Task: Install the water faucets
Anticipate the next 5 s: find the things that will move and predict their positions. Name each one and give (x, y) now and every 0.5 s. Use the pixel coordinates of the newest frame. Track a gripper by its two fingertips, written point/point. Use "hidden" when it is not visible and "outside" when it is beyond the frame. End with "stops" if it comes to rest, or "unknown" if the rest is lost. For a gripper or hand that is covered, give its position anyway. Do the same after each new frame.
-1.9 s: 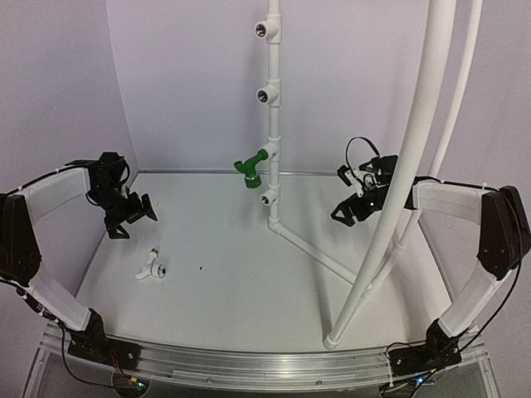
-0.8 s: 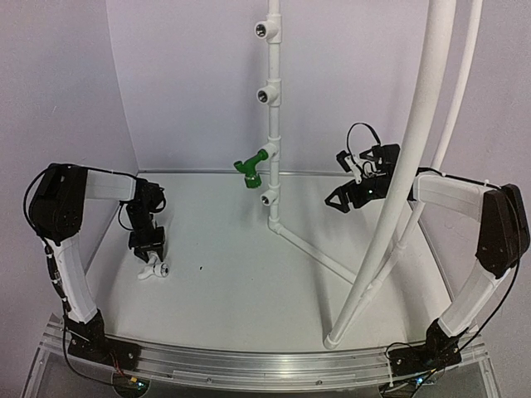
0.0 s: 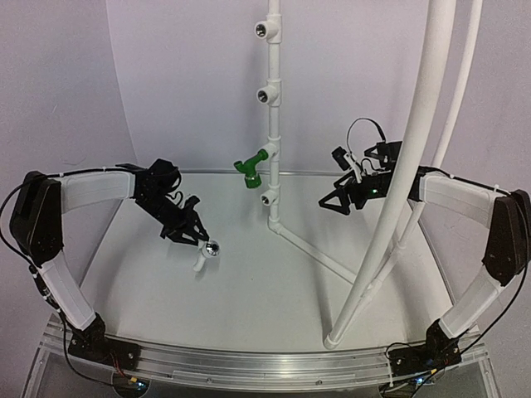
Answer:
white faucet with chrome knob: (206, 252) (235, 238) (244, 217) (249, 214) (252, 233) (243, 259) (230, 278) (240, 284) (246, 287) (245, 290) (246, 276)
white PVC pipe frame: (370, 172) (370, 172) (370, 172) (370, 172) (378, 173) (385, 174) stops
left gripper: (198, 245)/(208, 240) (229, 233)/(236, 223) (236, 216)/(240, 205) (241, 212)/(247, 199) (247, 227)/(258, 215) (243, 250)/(254, 243) (234, 268)/(244, 264) (245, 274)/(255, 270) (252, 278)/(262, 274) (254, 280)/(263, 276) (232, 221)/(236, 217)
right gripper: (319, 204)/(334, 184) (298, 220)/(308, 200) (278, 220)/(288, 200) (272, 226)/(282, 205) (277, 238)/(283, 214) (279, 246)/(277, 220) (275, 270)/(264, 242) (269, 280)/(256, 252) (265, 286)/(256, 260) (263, 286)/(258, 269) (267, 276)/(261, 261)

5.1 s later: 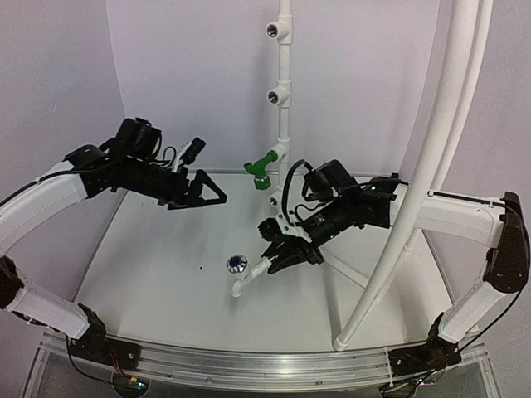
white faucet with chrome knob: (246, 271) (258, 210) (246, 205) (245, 199) (243, 193) (230, 186) (187, 177) (168, 185) (158, 192) (164, 194) (181, 199)
white PVC pipe frame: (383, 174) (383, 174) (383, 174) (383, 174) (383, 174) (383, 174) (383, 174) (383, 174) (383, 174) (369, 173) (348, 172)
green faucet: (261, 169) (261, 169) (261, 169) (261, 169) (261, 169) (261, 169) (261, 169) (261, 169) (261, 169) (256, 163) (253, 156)
left gripper: (224, 201)/(227, 197) (221, 222)/(224, 216) (236, 216)/(240, 210) (248, 210)/(252, 204) (252, 206)/(255, 199) (238, 196)/(241, 190) (194, 183)/(199, 176) (178, 191)/(183, 183) (170, 197)/(175, 191) (176, 200)/(181, 193) (192, 205)/(196, 197)
right gripper: (268, 273)/(262, 258) (282, 226)/(284, 210) (270, 222)/(272, 206) (268, 217)/(270, 202) (269, 211)/(272, 196) (287, 207)/(290, 189) (336, 235)/(339, 231) (312, 256)/(315, 253) (302, 254)/(307, 243) (295, 244)/(300, 236) (289, 235)/(294, 228)

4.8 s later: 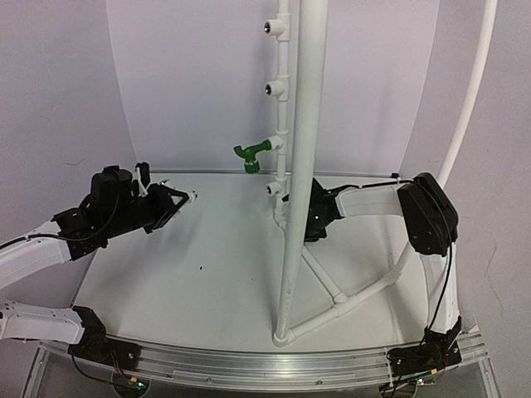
white faucet with chrome knob: (172, 197) (196, 202) (213, 202) (217, 204) (218, 197) (231, 192) (243, 191) (252, 195) (255, 194) stops
white PVC pipe frame: (350, 172) (344, 173) stops
left gripper: (183, 202)/(188, 196) (204, 209)/(208, 200) (220, 210)/(222, 199) (225, 209)/(225, 198) (226, 203)/(225, 191) (235, 198)/(234, 187) (244, 197)/(244, 186) (254, 202)/(254, 191) (258, 200)/(258, 189) stops
right gripper: (292, 240)/(297, 233) (285, 227)/(289, 222) (284, 207)/(286, 203) (283, 192)/(287, 189) (276, 191)/(281, 187) (279, 173)/(284, 170) (280, 160)/(286, 157) (280, 163)/(285, 159) stops

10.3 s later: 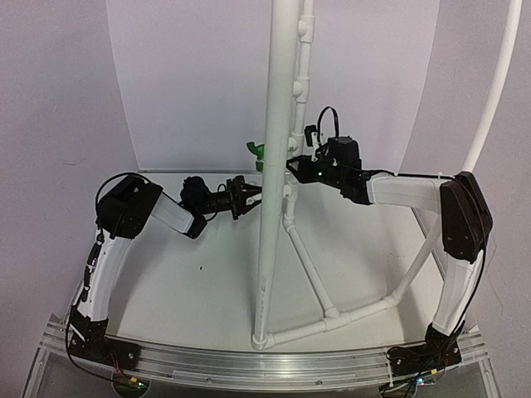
left gripper: (265, 199)/(265, 188) (262, 200)/(263, 191) (258, 201)/(260, 194) (255, 201)/(258, 194) (248, 200)/(253, 191) (231, 194)/(242, 180) (229, 187)/(243, 173) (236, 188)/(246, 174) (244, 186)/(252, 174) (250, 186)/(254, 178) (251, 190)/(256, 182)

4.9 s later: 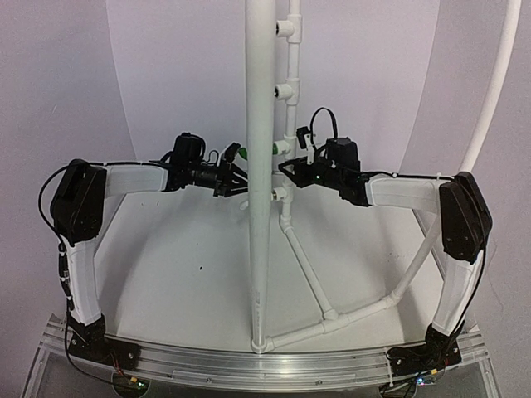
left gripper: (251, 190)/(256, 182) (251, 191)/(255, 184) (251, 192)/(255, 186) (253, 191)/(256, 185) (251, 197)/(256, 190) (232, 219)/(244, 202) (223, 219)/(228, 188) (242, 216)/(242, 188) (248, 206)/(248, 185) (245, 206)/(247, 189) (238, 208)/(244, 190)

